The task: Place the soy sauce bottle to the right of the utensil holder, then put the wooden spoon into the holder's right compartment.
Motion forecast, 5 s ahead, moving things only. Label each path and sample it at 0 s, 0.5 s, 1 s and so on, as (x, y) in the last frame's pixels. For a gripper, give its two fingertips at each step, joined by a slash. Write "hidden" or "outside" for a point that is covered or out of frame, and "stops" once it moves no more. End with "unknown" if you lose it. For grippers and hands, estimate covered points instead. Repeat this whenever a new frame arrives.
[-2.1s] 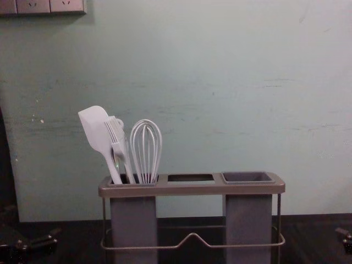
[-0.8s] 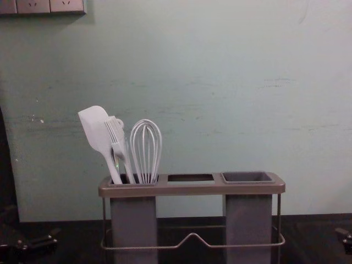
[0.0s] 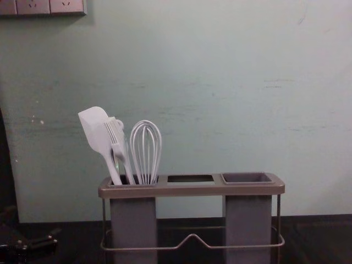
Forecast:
soy sauce bottle with red cap: hidden hidden hidden hidden hidden (351, 263) (348, 252) (344, 240) (338, 230) (323, 228) (314, 223)
robot's right gripper: outside outside outside (344, 242)/outside (341, 242)/outside outside outside (345, 192)/outside (320, 181)/(335, 176) (304, 179)/(319, 175) (298, 175)/(313, 171)

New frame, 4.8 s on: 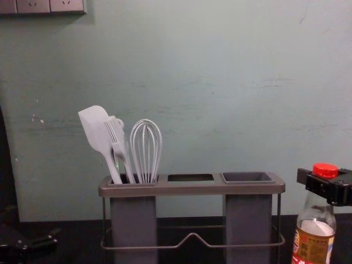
soy sauce bottle with red cap: (316, 224) (310, 222) (305, 226) stops
robot's right gripper: (301, 176)/(316, 173) (295, 175)/(310, 172) (292, 177)/(312, 172) (291, 150)/(331, 141) (282, 127)/(323, 111) (277, 126)/(320, 105) (270, 166)/(311, 140) outside/(306, 231) outside outside outside

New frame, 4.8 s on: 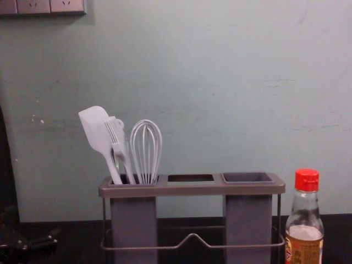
wooden spoon: hidden hidden hidden hidden hidden hidden hidden hidden (349, 179) (343, 168) (333, 151)
robot's right gripper: outside outside outside outside outside outside outside (292, 257)/(330, 225) (288, 136)/(338, 103) (285, 130)/(337, 96) (287, 128)/(339, 94)

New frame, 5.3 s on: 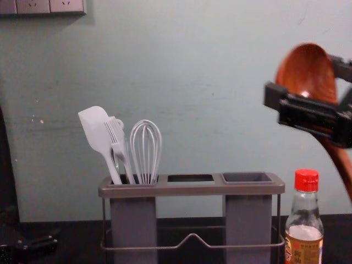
wooden spoon: (327, 140) (266, 113) (243, 107) (230, 96) (228, 107) (233, 134) (240, 152) (237, 167) (233, 174) stops
robot's right gripper: (270, 95)/(319, 66) (217, 66)/(255, 48) (199, 68)/(233, 50) (188, 54)/(222, 36) (193, 67)/(228, 51) (201, 97)/(237, 83) (211, 116)/(248, 103) (215, 104)/(260, 93) (262, 50)/(310, 41) (335, 77)/outside outside

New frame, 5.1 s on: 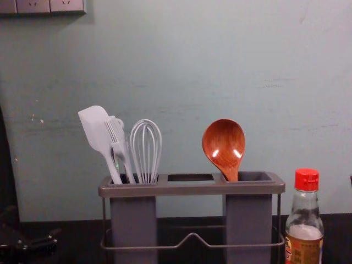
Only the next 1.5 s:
robot's right gripper: outside (343, 230)/outside (342, 222)/outside (343, 220)/outside

